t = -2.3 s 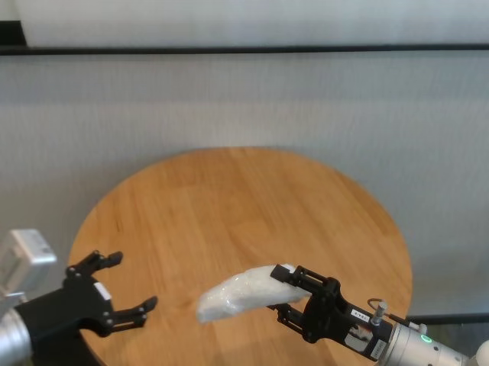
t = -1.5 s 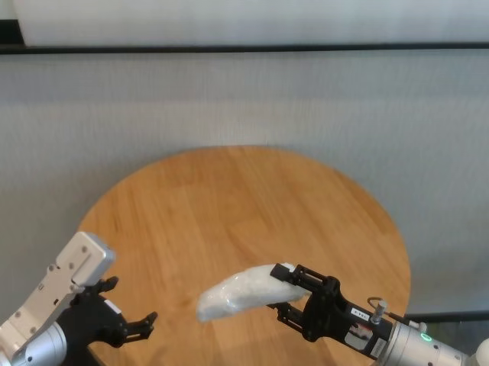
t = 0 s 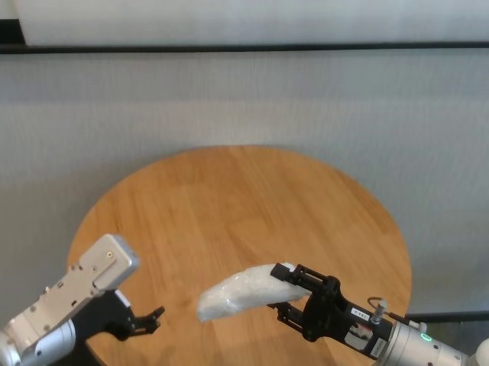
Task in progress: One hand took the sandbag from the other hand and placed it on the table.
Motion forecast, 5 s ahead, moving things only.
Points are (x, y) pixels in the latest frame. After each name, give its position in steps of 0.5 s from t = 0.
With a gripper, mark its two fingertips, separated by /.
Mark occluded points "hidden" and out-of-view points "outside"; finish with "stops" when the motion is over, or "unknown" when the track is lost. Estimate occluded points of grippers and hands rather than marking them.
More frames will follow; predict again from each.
white plastic-wrapped sandbag: (252, 290) (252, 289) (268, 257) (303, 201) (325, 195) (334, 208) (339, 221) (339, 231) (340, 237) stops
left gripper: (128, 274)/(164, 309) (137, 273)/(173, 306) (140, 273)/(176, 307) stops
right gripper: (273, 269)/(267, 303) (273, 268)/(268, 303) (289, 239)/(281, 272) (325, 188)/(310, 218) (348, 183)/(332, 211) (356, 197)/(341, 223) (360, 210)/(345, 236) (359, 219)/(346, 246) (359, 226)/(346, 252) stops

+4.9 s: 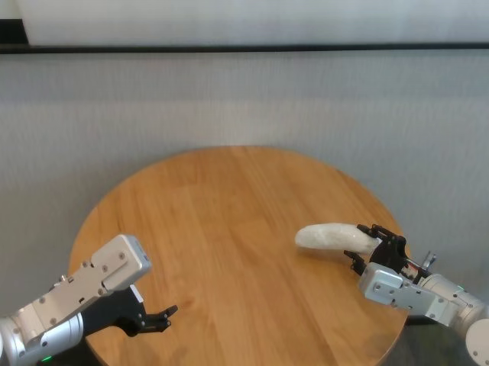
white plastic-wrapped sandbag: (338, 237) (338, 233) (339, 245) (336, 259) (337, 257) stops
right gripper: (357, 226)/(344, 252) (361, 220)/(342, 256) (363, 218)/(342, 260) (357, 207)/(333, 251) (361, 202)/(329, 244) (364, 198)/(325, 236) (354, 200)/(315, 240) (346, 202)/(306, 244) stops

